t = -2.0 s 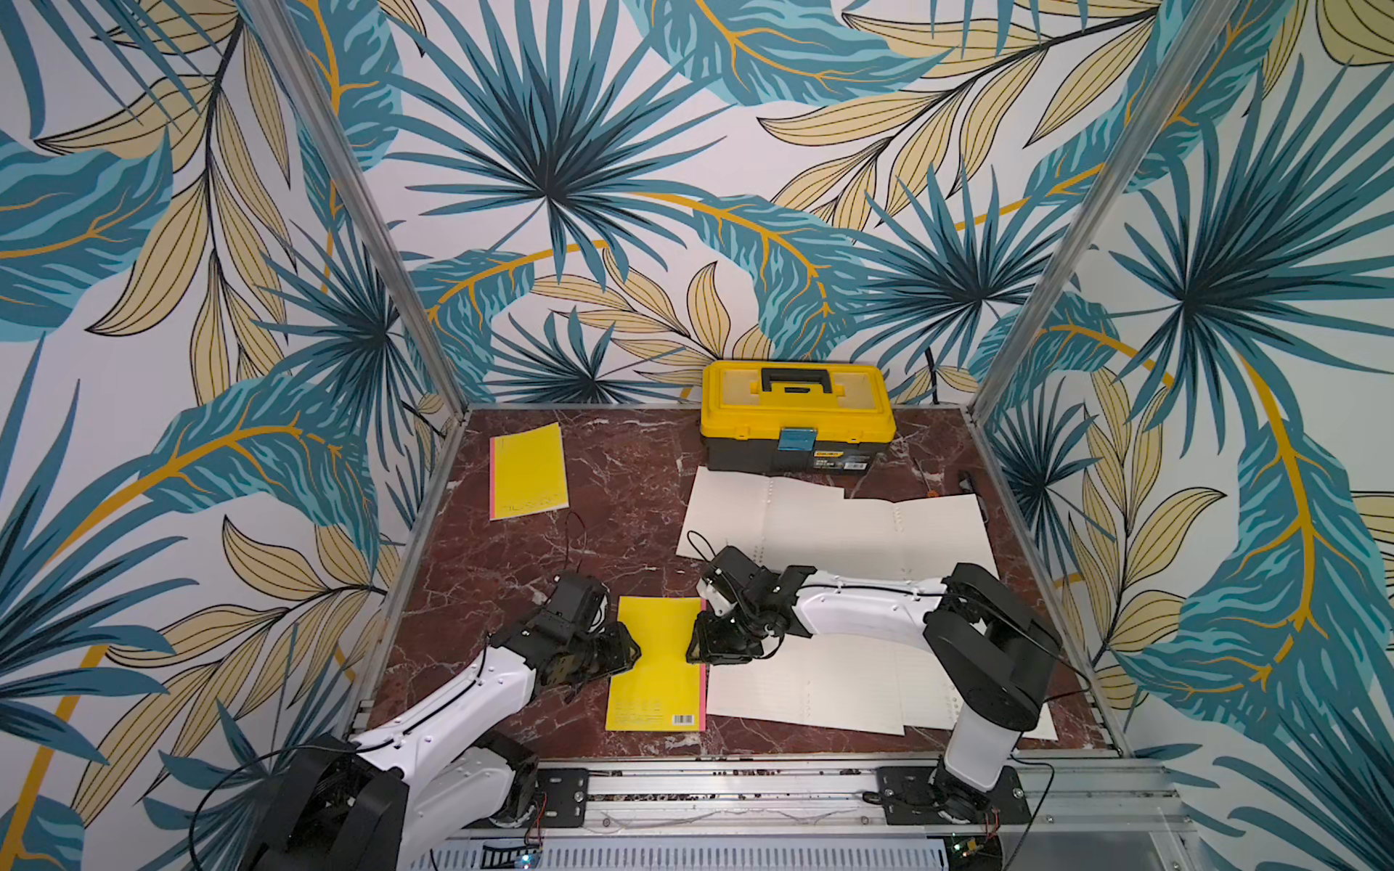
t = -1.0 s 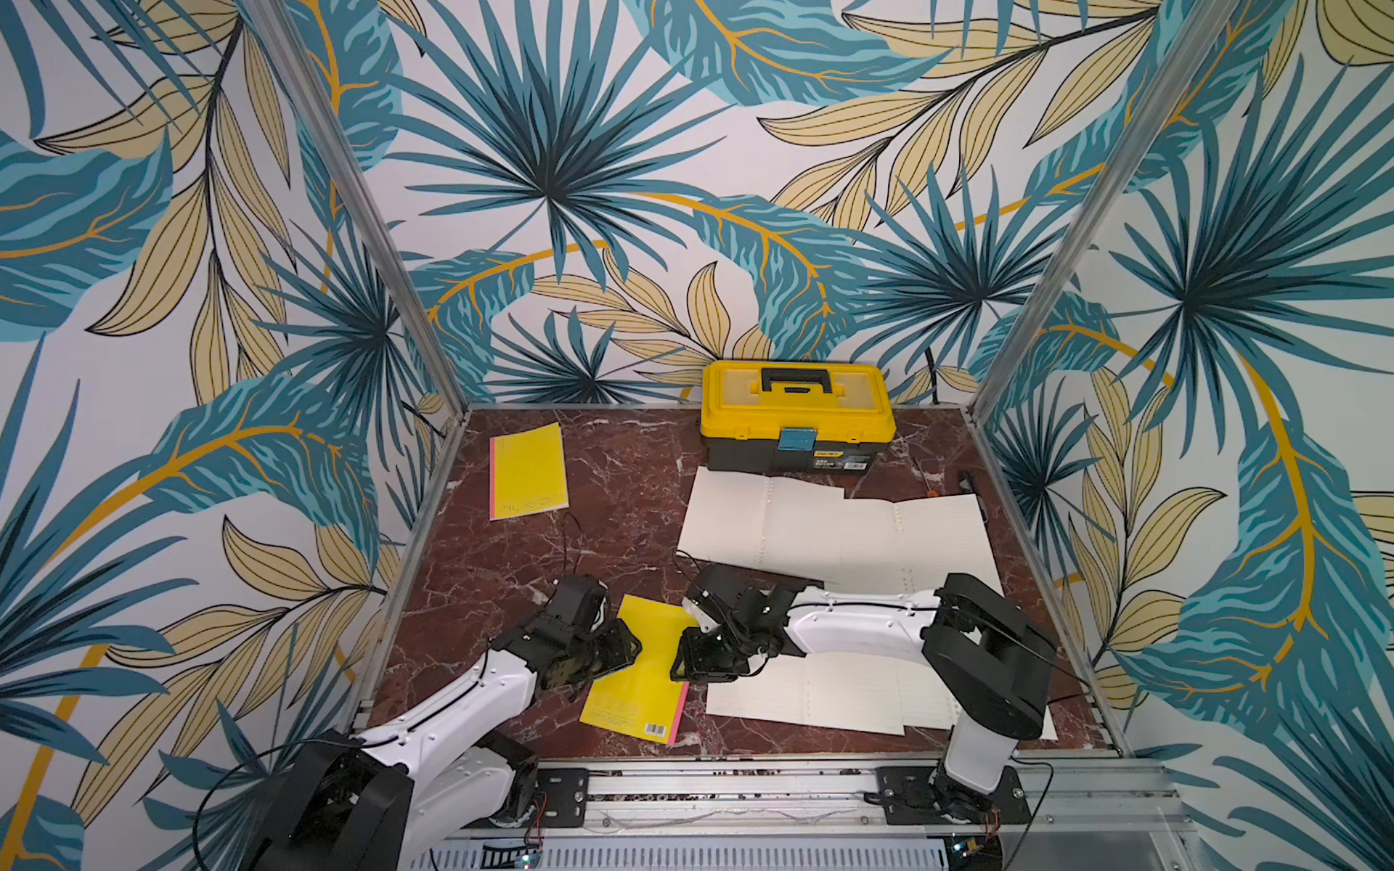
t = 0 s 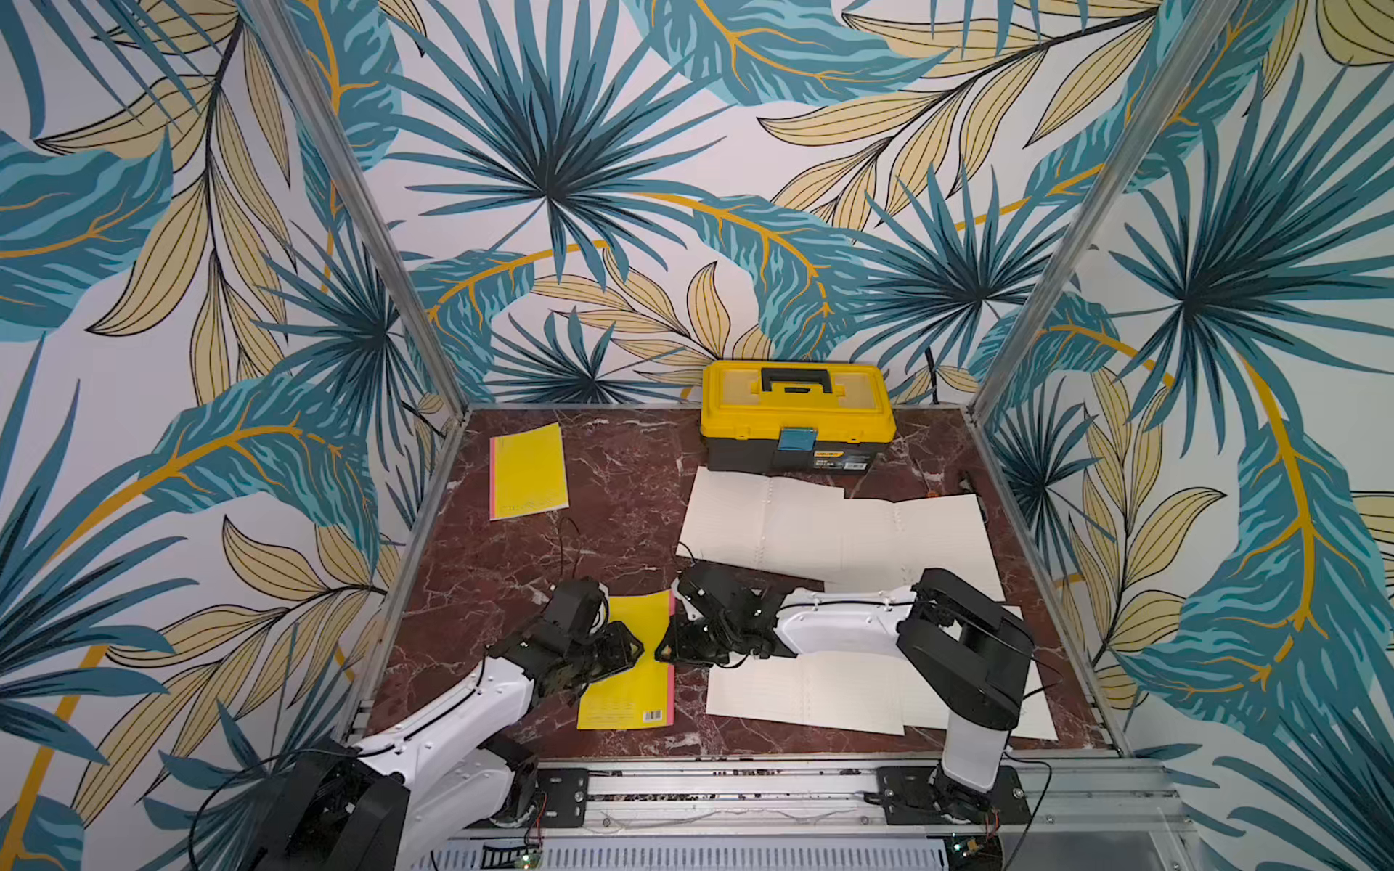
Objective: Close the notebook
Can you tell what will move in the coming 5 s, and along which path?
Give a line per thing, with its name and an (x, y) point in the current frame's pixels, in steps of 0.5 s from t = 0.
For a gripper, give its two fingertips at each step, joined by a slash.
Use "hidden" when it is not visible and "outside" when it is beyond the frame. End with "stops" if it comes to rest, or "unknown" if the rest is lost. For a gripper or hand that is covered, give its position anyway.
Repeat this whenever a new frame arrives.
yellow notebook with pink spine: (627, 660) (639, 632) (650, 605) (689, 580) (733, 556) (760, 540) (745, 550) (721, 570) (699, 588) stops
robot's left gripper: (626, 657)/(642, 650) (625, 658)/(641, 651) (608, 608)/(627, 602) (589, 604)/(609, 598) (580, 606)/(600, 600) (579, 607)/(599, 601) (579, 607)/(600, 601) (580, 608)/(601, 601) (590, 607)/(613, 600) (619, 610)/(644, 601) (639, 609)/(664, 598)
robot's right gripper: (655, 655)/(666, 656) (655, 650)/(657, 650) (670, 602)/(672, 602) (730, 538)/(732, 537) (775, 507)/(777, 506) (764, 516)/(766, 514) (738, 527)/(743, 525) (694, 550)/(713, 542) (686, 545)/(715, 536) (721, 570)/(753, 563) (716, 576)/(742, 572)

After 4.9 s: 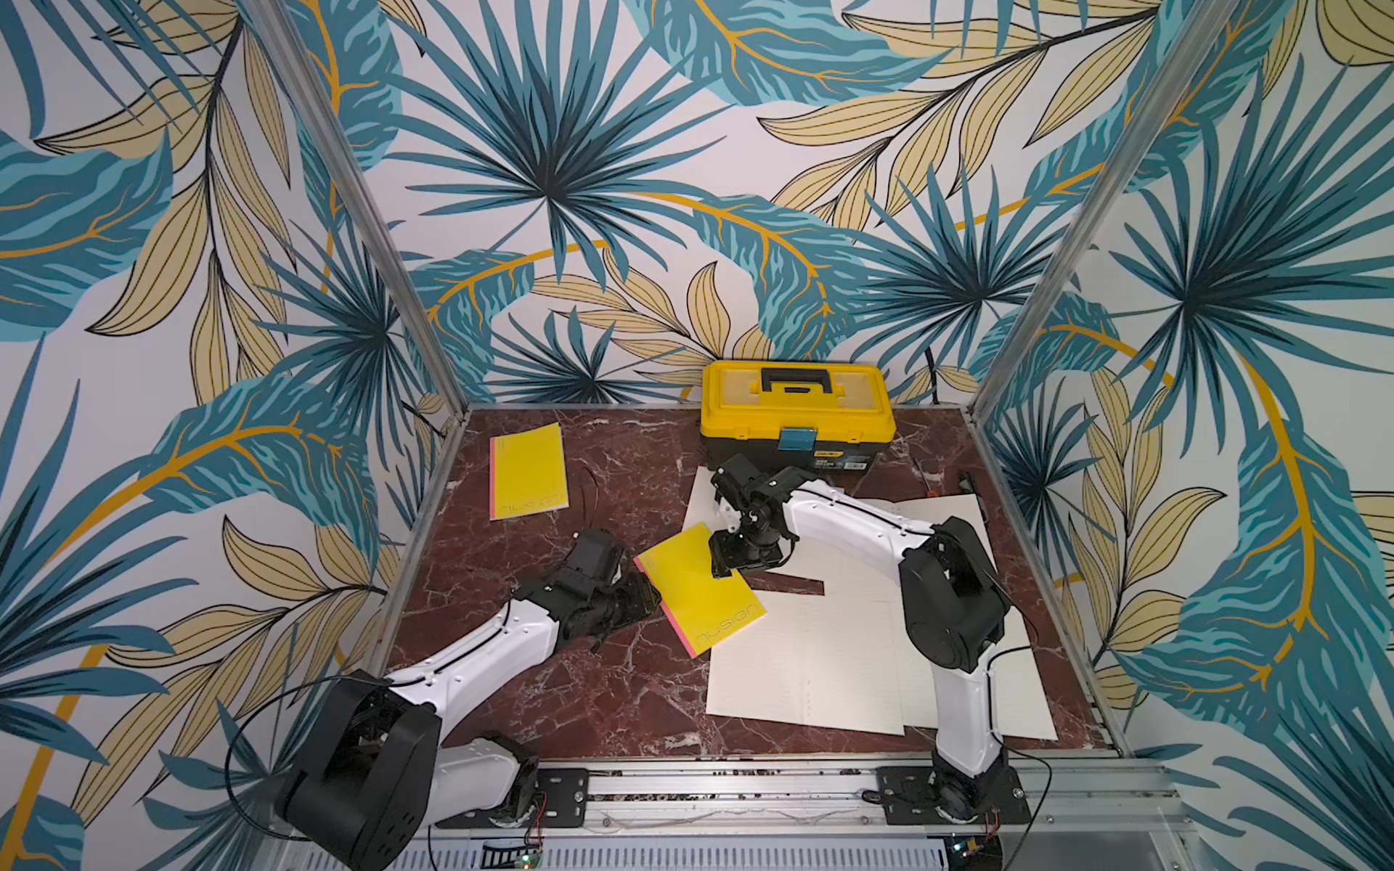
yellow notebook with pink spine: (699, 588) (699, 588) (693, 591) (673, 598) (646, 598) (632, 591) (628, 584) stops
robot's left gripper: (634, 609)/(660, 598) (646, 614)/(668, 604) (646, 613)/(668, 603) (625, 619)/(649, 610) (606, 620)/(630, 611) (612, 593)/(632, 586) (612, 571)/(637, 563) (601, 602)/(630, 594) (595, 624)/(626, 616) (592, 627)/(624, 621) (579, 621)/(611, 614)
robot's right gripper: (715, 573)/(742, 568) (721, 583)/(746, 579) (713, 588)/(736, 585) (692, 604)/(713, 600) (669, 615)/(683, 613) (660, 595)/(669, 595) (658, 588)/(668, 587) (664, 582)/(675, 580) (679, 576)/(692, 575) (678, 583)/(691, 582) (657, 599)/(671, 598)

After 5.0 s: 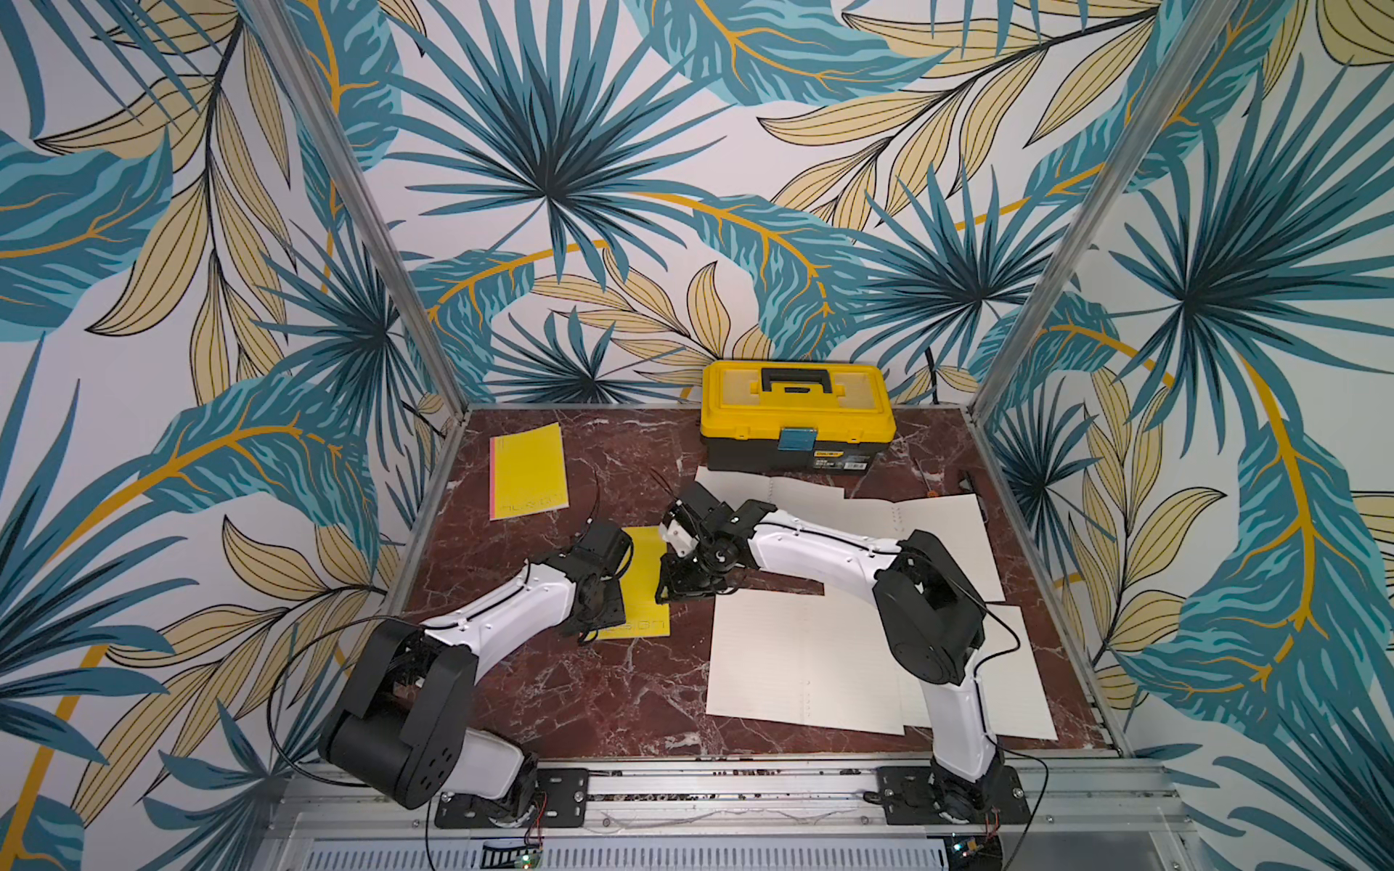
yellow notebook with pink spine: (627, 581) (627, 581) (626, 579) (626, 566) (627, 533) (630, 510) (625, 492) (633, 478) (639, 473) stops
robot's left gripper: (579, 621)/(611, 614) (577, 622)/(608, 614) (581, 622)/(607, 615) (586, 608)/(610, 601) (587, 568)/(610, 562) (591, 541)/(613, 536) (589, 525)/(610, 519) (597, 505)/(617, 499) (603, 502)/(622, 496) stops
robot's right gripper: (657, 599)/(671, 598) (655, 613)/(669, 612) (656, 616)/(668, 615) (657, 602)/(669, 601) (654, 567)/(666, 567) (651, 540)/(665, 541) (643, 515)/(657, 518) (637, 502)/(655, 507) (651, 496)/(672, 500) (653, 464)/(675, 468) (674, 496)/(687, 497)

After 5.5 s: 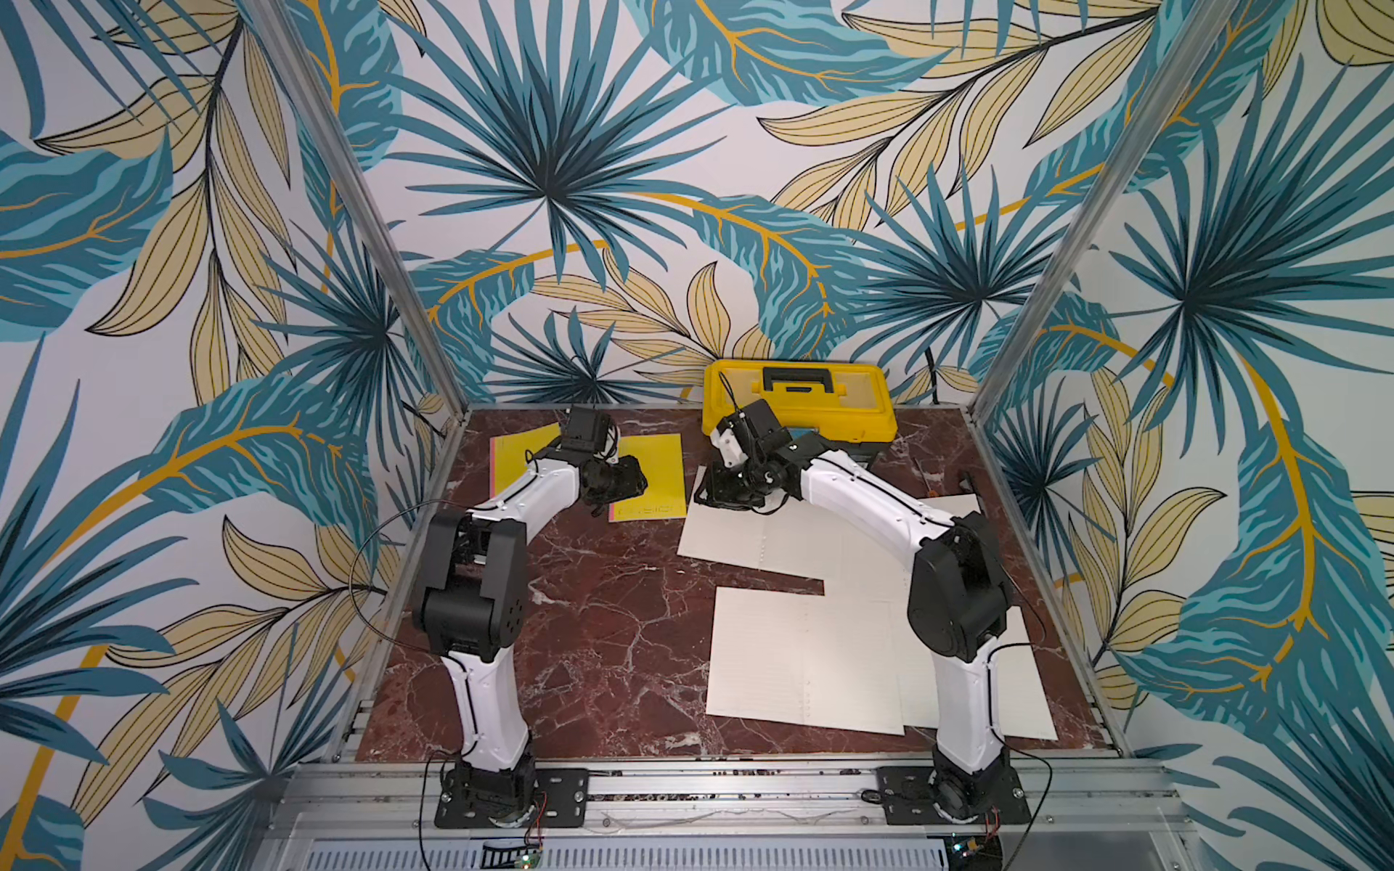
robot's left gripper: (626, 489)/(648, 483) (671, 490)/(691, 485) (683, 494)/(702, 488) (688, 495)/(706, 489) (680, 485)/(699, 479) (664, 478)/(682, 473) (655, 475)/(674, 470) (647, 477)/(666, 472) (654, 482)/(678, 478) (667, 518)/(693, 516) (671, 522)/(696, 520)
robot's right gripper: (696, 498)/(709, 499) (720, 527)/(735, 529) (728, 532)/(742, 534) (729, 532)/(743, 533) (731, 536)/(745, 537) (730, 534)/(744, 536) (730, 534)/(744, 536) (737, 533)/(751, 535) (760, 546)/(775, 549) (797, 541)/(813, 547) (819, 550)/(835, 556)

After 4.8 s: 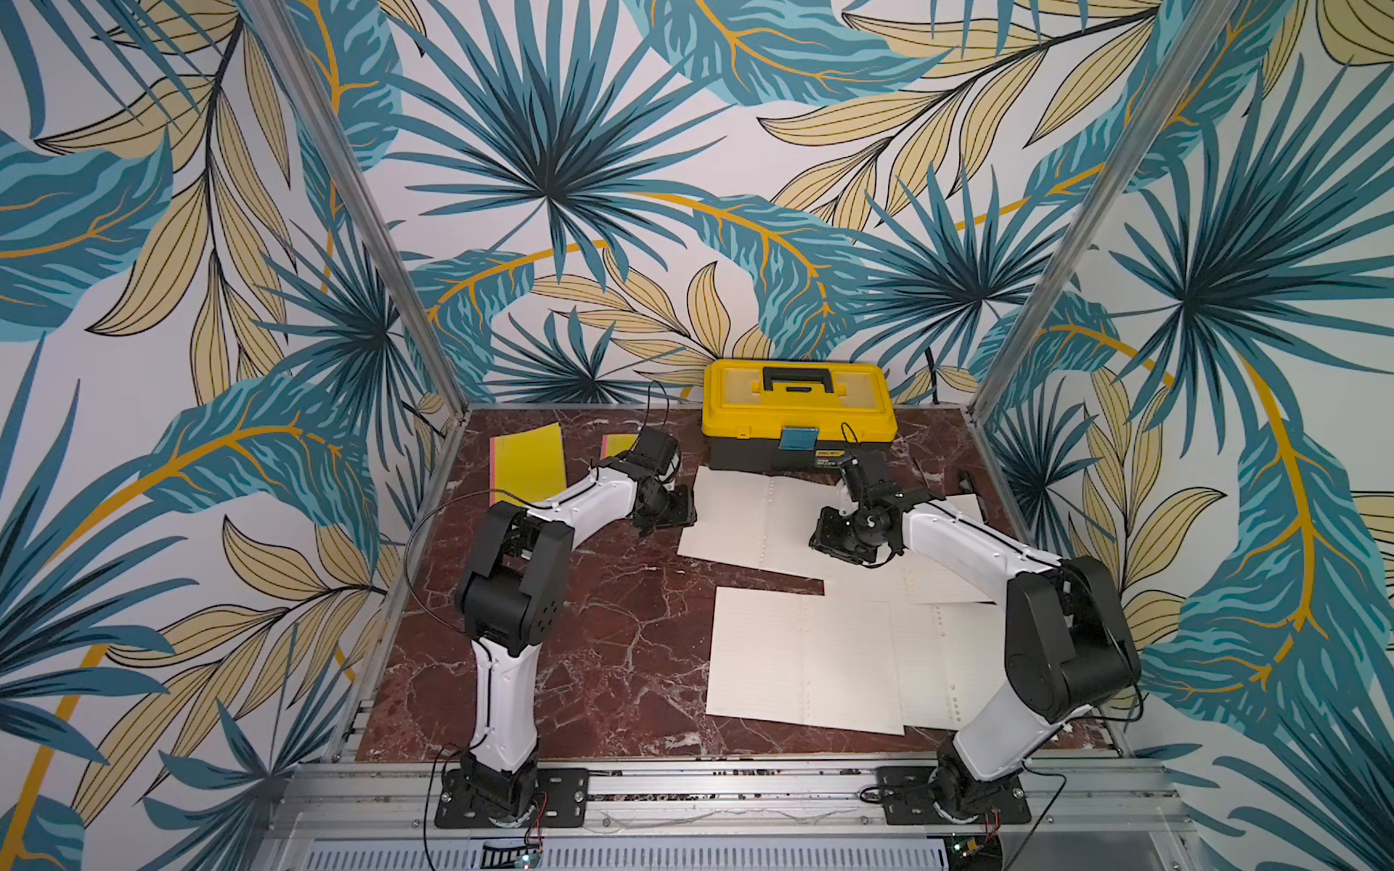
robot's left gripper: (670, 520)/(696, 518) (671, 527)/(697, 525) (672, 529)/(697, 527) (679, 528)/(704, 526) (689, 529)/(713, 525) (705, 533)/(726, 528) (707, 543)/(728, 537) (697, 560)/(719, 555) (691, 562)/(713, 556) (694, 558)/(715, 553) (719, 545)/(738, 539)

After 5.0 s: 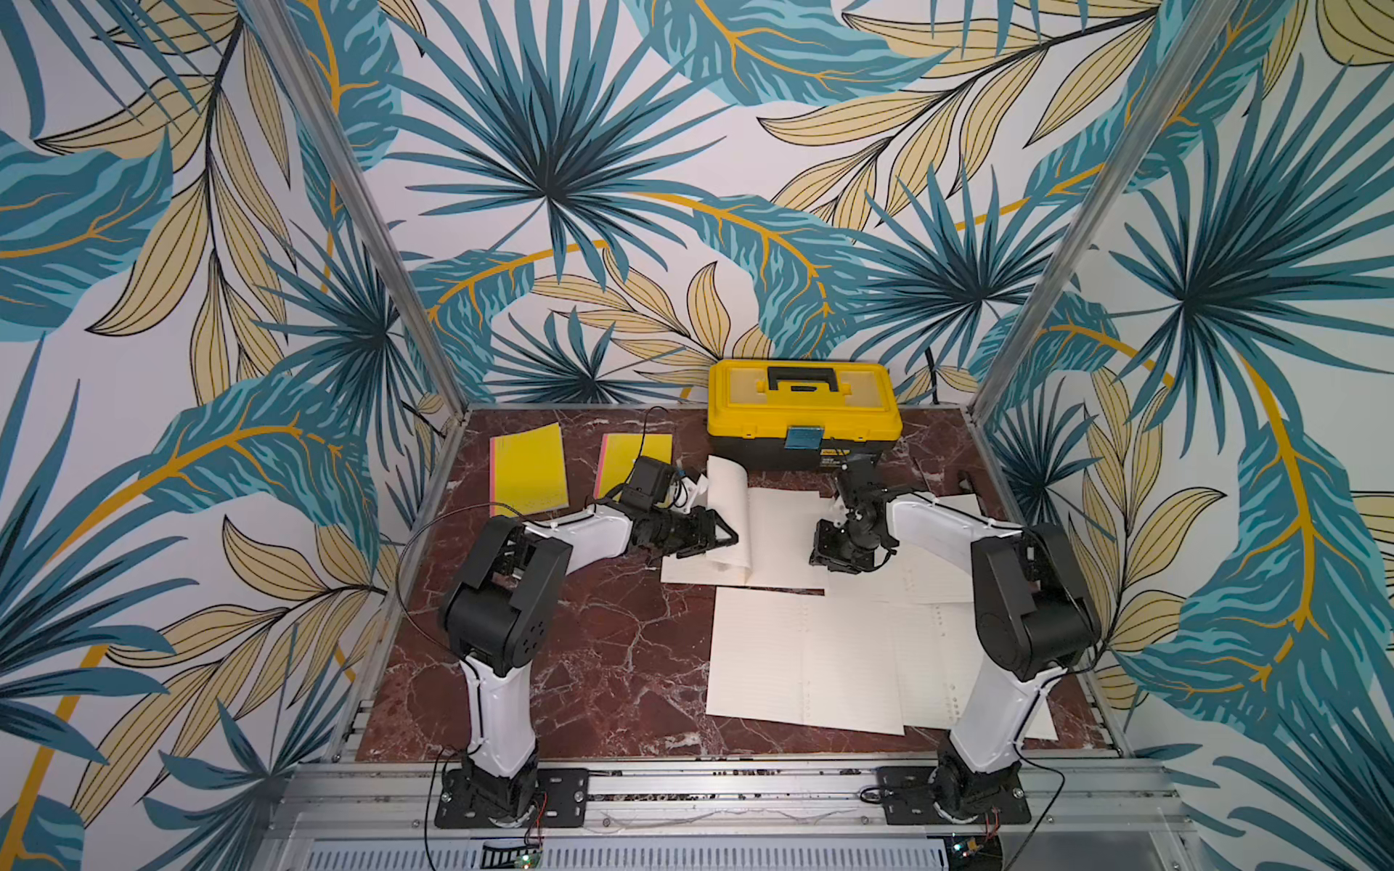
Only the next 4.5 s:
robot's left gripper: (719, 545)/(738, 539) (746, 530)/(763, 524) (766, 536)/(784, 533) (751, 526)/(772, 526) (779, 535)/(795, 534) (778, 526)/(795, 527) (696, 532)/(719, 527) (673, 548)/(697, 542) (663, 544)/(686, 537) (661, 538)/(685, 532)
robot's right gripper: (811, 561)/(827, 566) (810, 560)/(825, 565) (818, 535)/(835, 541) (819, 528)/(837, 534) (817, 511)/(835, 517) (813, 506)/(830, 512) (772, 518)/(778, 520) (737, 534)/(741, 535) stops

